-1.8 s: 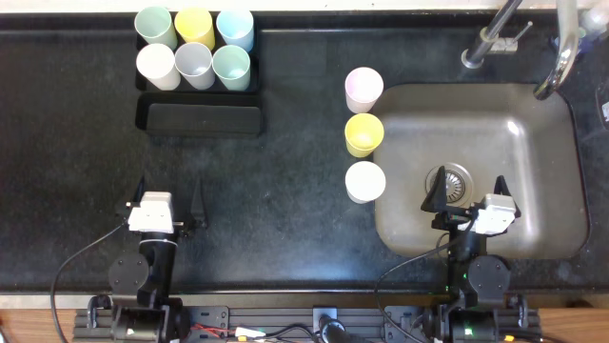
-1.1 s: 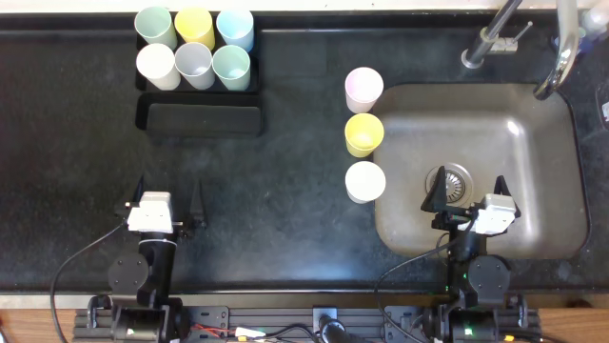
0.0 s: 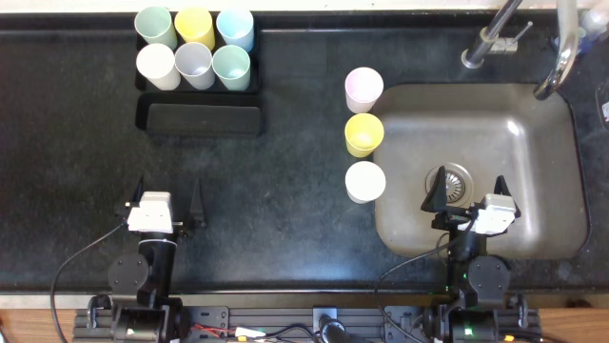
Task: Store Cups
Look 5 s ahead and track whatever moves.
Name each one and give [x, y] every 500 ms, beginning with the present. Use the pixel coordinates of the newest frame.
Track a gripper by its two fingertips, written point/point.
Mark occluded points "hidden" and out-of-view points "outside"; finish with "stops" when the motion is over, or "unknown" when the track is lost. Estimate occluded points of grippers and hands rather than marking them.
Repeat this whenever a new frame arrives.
pink cup: [364, 90] [364, 90] [364, 90] [364, 90] [364, 90] [364, 90] [364, 90] [364, 90] [360, 86] [342, 82] [226, 90]
robot's left gripper: [143, 175]/[195, 178] [150, 172]/[202, 178] [186, 53]/[237, 68] [315, 68]/[363, 67] [315, 84]/[361, 74] [315, 90]/[359, 81] [314, 93]/[358, 83] [315, 97]/[358, 87] [335, 87]/[346, 84] [325, 82]/[326, 82] [151, 53]/[152, 52]

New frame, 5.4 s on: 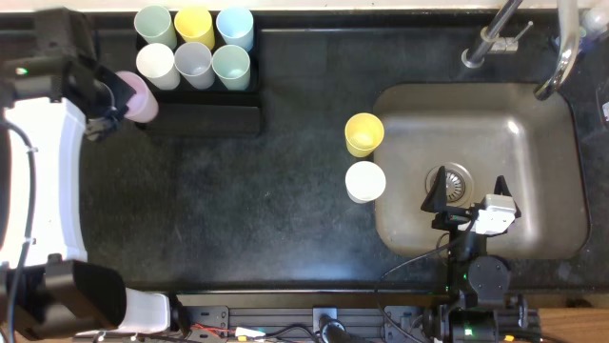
pink cup: [134, 97] [147, 97] [153, 101] [155, 104] stops
yellow cup: [364, 134] [364, 134] [364, 134] [364, 134] [364, 134] [364, 134] [364, 134] [364, 134] [364, 134] [330, 122] [246, 93]
robot's left gripper: [113, 111]/[113, 110] [128, 113]/[129, 112] [136, 115]/[137, 114] [140, 120]/[141, 119] [142, 122]/[142, 122] [129, 140]/[154, 102] [223, 78]/[269, 55] [319, 133]/[365, 122] [320, 142]/[363, 131] [341, 137]/[342, 137] [279, 112]/[280, 112]

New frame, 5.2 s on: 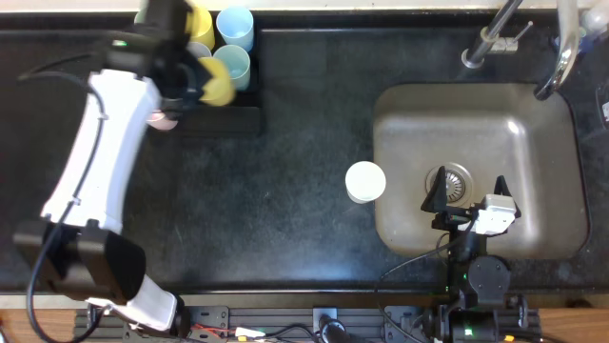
yellow cup: [212, 81] [188, 91] [192, 97] [194, 102] stops
robot's left gripper: [201, 95]/[202, 94] [171, 102]/[171, 101] [176, 107]/[177, 106] [179, 112]/[179, 111] [173, 115]/[183, 105] [167, 121]/[190, 98] [161, 117]/[192, 87] [147, 122]/[182, 85] [111, 204]/[150, 164] [127, 141]/[188, 151] [149, 166]/[203, 175]

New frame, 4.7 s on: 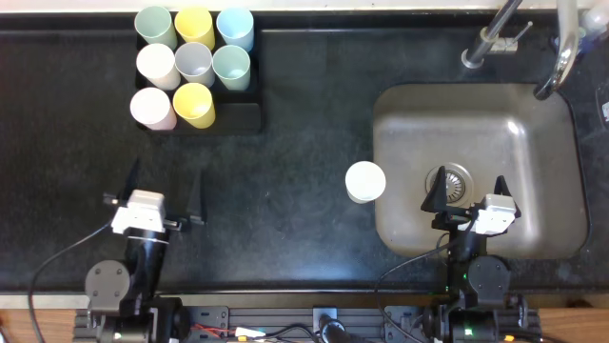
white cup: [365, 182] [365, 182] [365, 182] [365, 182] [365, 182] [365, 182] [365, 182] [365, 182] [365, 182] [361, 163] [325, 122]
robot's left gripper: [139, 156]/[197, 167] [155, 172]/[207, 180] stops
robot's right gripper: [446, 169]/[502, 178] [446, 169]/[502, 178] [446, 169]/[502, 178] [446, 169]/[502, 178] [446, 169]/[502, 178] [445, 173]/[504, 178] [399, 173]/[453, 151] [372, 180]/[410, 150] [375, 181]/[410, 153] [389, 169]/[389, 169] [341, 76]/[341, 75]

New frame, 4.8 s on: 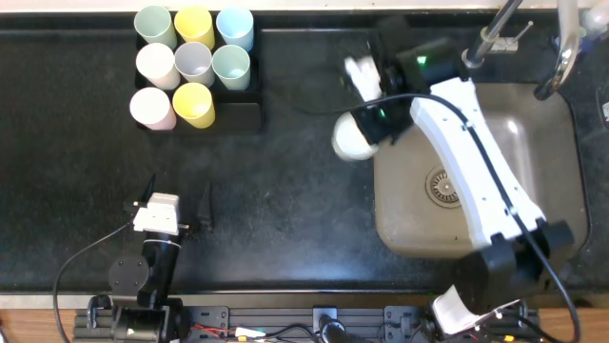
white cup: [355, 135] [281, 103] [237, 86] [240, 93] [243, 99] [244, 107] stops
robot's right gripper: [376, 132]/[376, 132] [278, 41]/[278, 41] [259, 83]/[259, 83] [262, 90]/[262, 90] [263, 90]/[263, 90] [262, 100]/[262, 100] [259, 103]/[265, 95] [247, 115]/[275, 80] [247, 64]/[283, 26] [340, 33]/[400, 7] [410, 130]/[468, 129]

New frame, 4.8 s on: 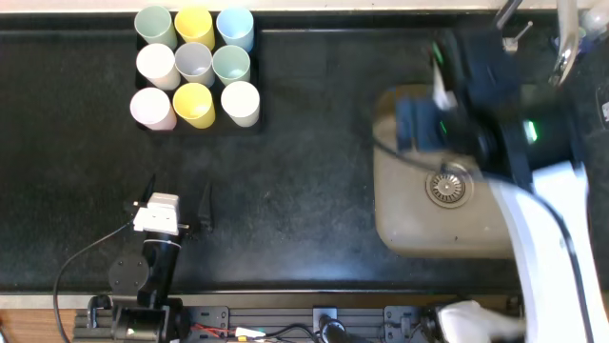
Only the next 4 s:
robot's right gripper: [412, 134]/[477, 126] [422, 104]/[487, 100] [410, 138]/[466, 134] [433, 165]/[492, 166] [440, 172]/[497, 177] stops

